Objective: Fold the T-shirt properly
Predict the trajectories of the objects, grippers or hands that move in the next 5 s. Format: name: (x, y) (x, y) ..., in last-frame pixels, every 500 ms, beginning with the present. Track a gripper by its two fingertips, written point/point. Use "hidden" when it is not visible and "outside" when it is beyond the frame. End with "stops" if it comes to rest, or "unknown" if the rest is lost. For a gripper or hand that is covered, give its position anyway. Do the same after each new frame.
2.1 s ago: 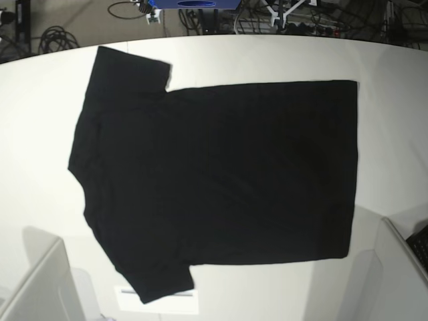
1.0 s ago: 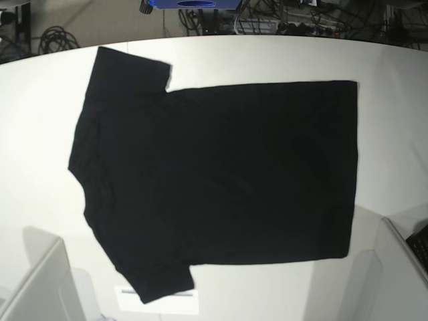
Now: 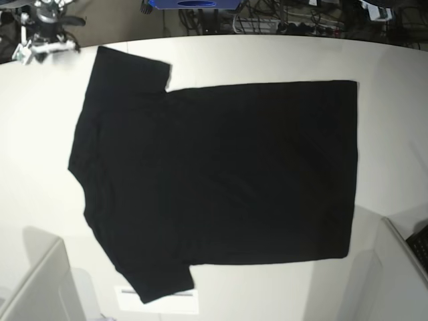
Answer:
black T-shirt: (207, 173) (207, 173) (207, 173) (207, 173) (207, 173) (207, 173) (207, 173) (207, 171) (206, 162) (207, 170) (209, 182)
robot's left gripper: (350, 35)/(350, 35) (386, 72)/(373, 75) (408, 80)/(388, 86) (410, 69)/(391, 75) (393, 76)/(374, 82) (368, 82)/(353, 92) (348, 94)/(341, 100) (346, 92)/(346, 93) (351, 82)/(350, 82) (355, 112)/(355, 112) (360, 135)/(360, 136)
robot's right gripper: (38, 64)/(38, 64) (74, 107)/(61, 97) (79, 96)/(72, 85) (104, 97)/(94, 89) (101, 87)/(101, 86) (101, 86)/(101, 86) (101, 86)/(101, 85) (99, 79)/(99, 79) (89, 81)/(89, 81) (90, 122)/(90, 122) (90, 159)/(90, 158)

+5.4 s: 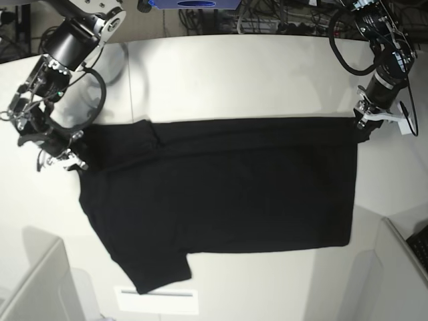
black T-shirt: (210, 192) (209, 195) (209, 195) (209, 195) (209, 195) (209, 195) (209, 195) (209, 195) (209, 195) (209, 195) (212, 175)
robot's left gripper: (360, 142)/(360, 142) (361, 159)/(361, 159) (358, 161)/(358, 161) (362, 164)/(358, 169) (390, 130)/(382, 150) (388, 107)/(380, 126) (374, 124)/(363, 143) (358, 133)/(350, 154) (354, 135)/(346, 155) (354, 135)/(346, 154) (353, 137)/(353, 138)
robot's right gripper: (91, 176)/(90, 176) (102, 189)/(102, 189) (100, 189)/(100, 189) (101, 194)/(96, 188) (85, 174)/(78, 167) (79, 136)/(73, 127) (85, 132)/(80, 123) (77, 137)/(74, 125) (75, 140)/(75, 126) (73, 149)/(75, 135) (73, 134)/(73, 133)

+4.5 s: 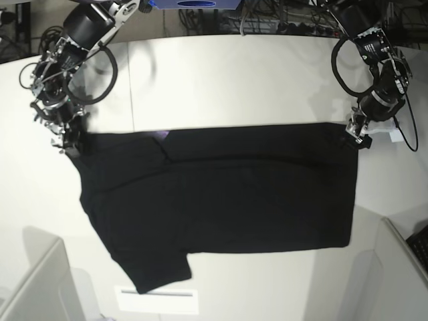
black T-shirt: (209, 195) (212, 175) (214, 155) (214, 139) (214, 130) (216, 125) stops
robot's left gripper: (354, 135)/(346, 154) (353, 137)/(353, 138) (362, 103)/(362, 104) (362, 82)/(362, 83) (362, 75)/(362, 75) (361, 64)/(361, 64) (389, 54)/(373, 70) (415, 86)/(398, 104) (398, 111)/(378, 126) (405, 104)/(383, 118) (405, 104)/(383, 118)
robot's right gripper: (73, 149)/(75, 135) (73, 134)/(73, 133) (66, 110)/(66, 109) (69, 84)/(69, 83) (71, 67)/(71, 66) (68, 70)/(68, 69) (74, 71)/(71, 57) (49, 149)/(46, 136) (92, 201)/(83, 189) (103, 212)/(92, 203) (117, 208)/(105, 200)

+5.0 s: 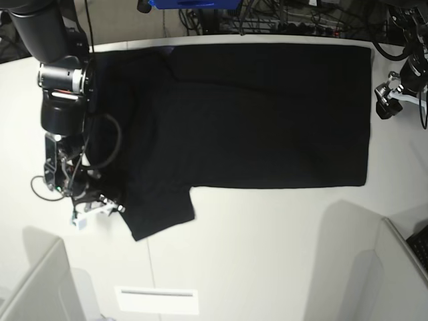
black T-shirt: (216, 124) (216, 124) (216, 124) (216, 124) (216, 124) (216, 124) (215, 123) (214, 113) (213, 102) (214, 94) (216, 87)
robot's left gripper: (405, 104)/(383, 118) (406, 108)/(384, 124) (399, 160)/(378, 177) (375, 180)/(353, 195) (371, 182)/(352, 194) (360, 183)/(360, 184) (368, 179)/(368, 179) (380, 168)/(380, 168) (362, 133)/(362, 133) (372, 116)/(371, 116) (377, 105)/(377, 105)
robot's right gripper: (117, 208)/(105, 200) (115, 202)/(114, 202) (114, 202)/(114, 202) (114, 202)/(114, 202) (114, 202)/(114, 202) (114, 202)/(114, 202) (111, 213)/(111, 212) (94, 196)/(94, 196) (91, 160)/(90, 160) (81, 127)/(81, 127) (81, 103)/(81, 103)

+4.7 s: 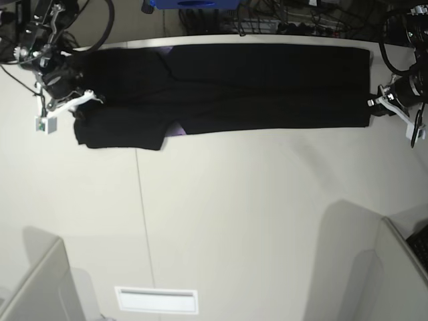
black T-shirt: (215, 90) (216, 86) (218, 81) (219, 79) (219, 79) (217, 87) (214, 100) (212, 114) stops
robot's left gripper: (373, 114)/(372, 115) (377, 101)/(376, 101) (378, 88)/(378, 88) (375, 84)/(374, 84) (401, 94)/(378, 95) (374, 84)/(374, 85) (363, 89)/(362, 89) (353, 118)/(353, 118) (378, 133)/(378, 134) (393, 107)/(373, 124) (367, 116)/(350, 125)
robot's right gripper: (81, 121)/(80, 121) (83, 95)/(82, 95) (76, 97)/(76, 97) (82, 86)/(82, 86) (84, 91)/(74, 86) (92, 105)/(92, 105) (97, 106)/(97, 106) (89, 132)/(89, 132) (82, 146)/(82, 146) (82, 143)/(82, 143) (83, 140)/(83, 140)

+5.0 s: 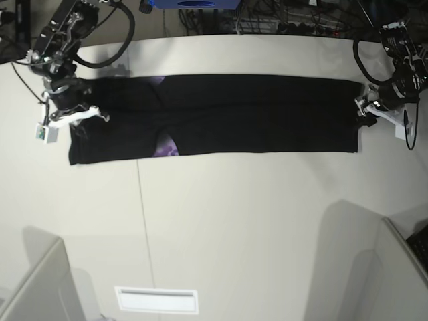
black T-shirt: (212, 116) (219, 115) (207, 116) (191, 116) (183, 116) stops
robot's left gripper: (367, 116)/(350, 125) (363, 121)/(362, 121) (328, 123)/(327, 122) (264, 130)/(262, 130) (226, 128)/(224, 128) (219, 131)/(217, 130) (210, 128)/(209, 128) (209, 128)/(207, 127) (205, 131)/(179, 128) (346, 140)/(346, 140) (377, 89)/(377, 89)
robot's right gripper: (83, 140)/(83, 140) (83, 139)/(83, 139) (83, 138)/(83, 138) (83, 138)/(83, 138) (82, 138)/(82, 138) (82, 139)/(82, 139) (82, 140)/(82, 140) (82, 140)/(82, 140) (82, 140)/(82, 140) (85, 143)/(82, 141) (76, 143)/(62, 129)

